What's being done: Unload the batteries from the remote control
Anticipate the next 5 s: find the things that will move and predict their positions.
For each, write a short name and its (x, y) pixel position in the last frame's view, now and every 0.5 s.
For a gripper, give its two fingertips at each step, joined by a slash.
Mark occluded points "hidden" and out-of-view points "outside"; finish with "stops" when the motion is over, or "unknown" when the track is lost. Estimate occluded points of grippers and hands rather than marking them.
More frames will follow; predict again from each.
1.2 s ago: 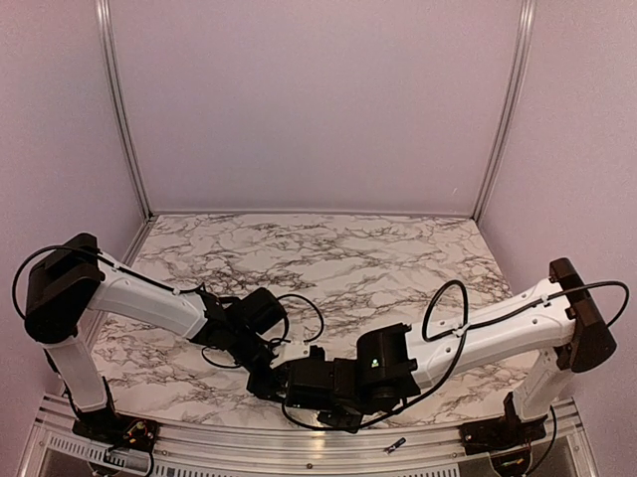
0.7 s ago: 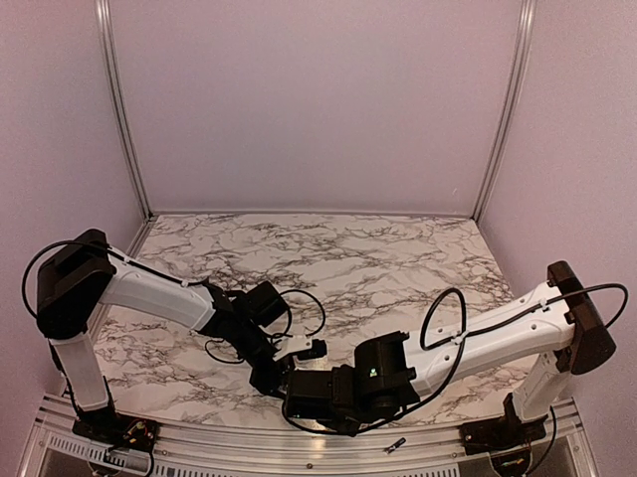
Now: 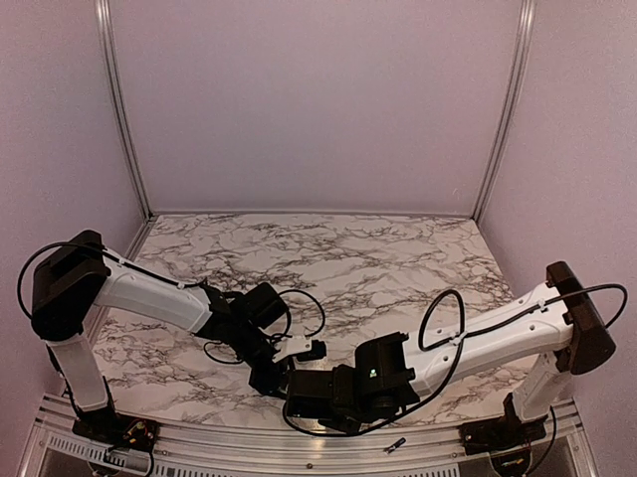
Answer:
white remote control: hidden hidden (311, 379) (310, 379) (308, 380) (310, 378) (312, 378) (313, 379) (307, 363) (301, 348) (296, 346)
red battery: hidden hidden hidden (313, 369) (312, 370) (324, 337) (332, 307) (332, 285) (333, 269) (333, 253) (334, 243)
robot's left gripper: (297, 385)/(297, 400) (296, 380)/(296, 395) (296, 379)/(298, 392) (294, 377)/(296, 391) (292, 375)/(293, 390) (295, 375)/(298, 387) (302, 383)/(303, 395) (300, 374)/(301, 388) (290, 335)/(296, 352) (283, 328)/(291, 345) (283, 326)/(299, 361)
robot's right gripper: (335, 402)/(337, 396) (333, 395)/(335, 389) (333, 391)/(336, 385) (332, 391)/(334, 386) (331, 389)/(332, 383) (334, 386)/(336, 380) (352, 372)/(354, 367) (387, 334)/(391, 329) (378, 284)/(383, 282) (352, 241)/(356, 242) (346, 238)/(349, 239)

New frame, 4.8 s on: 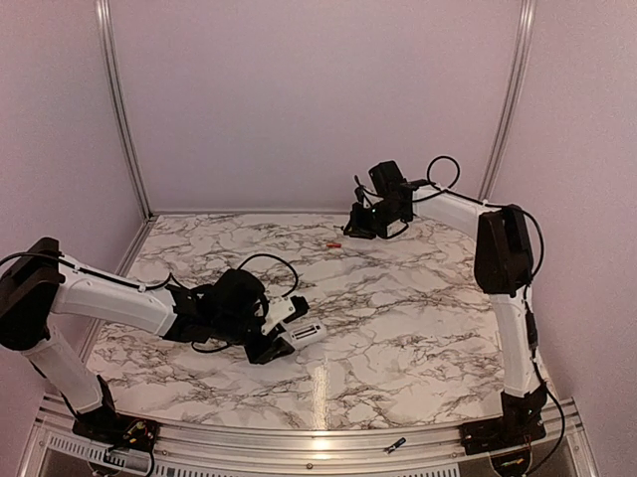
white remote control: (298, 340) (293, 354) stops
red battery: (333, 244) (335, 242) (335, 241) (300, 257) hidden hidden hidden hidden hidden (164, 314) (164, 314)
yellow screwdriver: (353, 230) (353, 235) (354, 238) (348, 262) (360, 272) (366, 301) (367, 329) (370, 339) stops
robot's left gripper: (284, 333)/(292, 351) (287, 326)/(304, 361) (288, 327)/(304, 363) (288, 327)/(304, 362) (270, 299)/(293, 334) (220, 264)/(253, 291) (206, 262)/(242, 284) (199, 270)/(236, 288) (197, 271)/(234, 289) (172, 247)/(211, 268) (121, 249)/(159, 257)
robot's right gripper: (347, 234)/(350, 235) (347, 238)/(350, 240) (346, 241)/(349, 243) (337, 270)/(340, 271) (361, 269)/(365, 269) (361, 308)/(365, 307) (362, 335)/(366, 333) (362, 337)/(367, 336) (356, 322)/(373, 317) (354, 248)/(393, 237) (396, 220)/(437, 218)

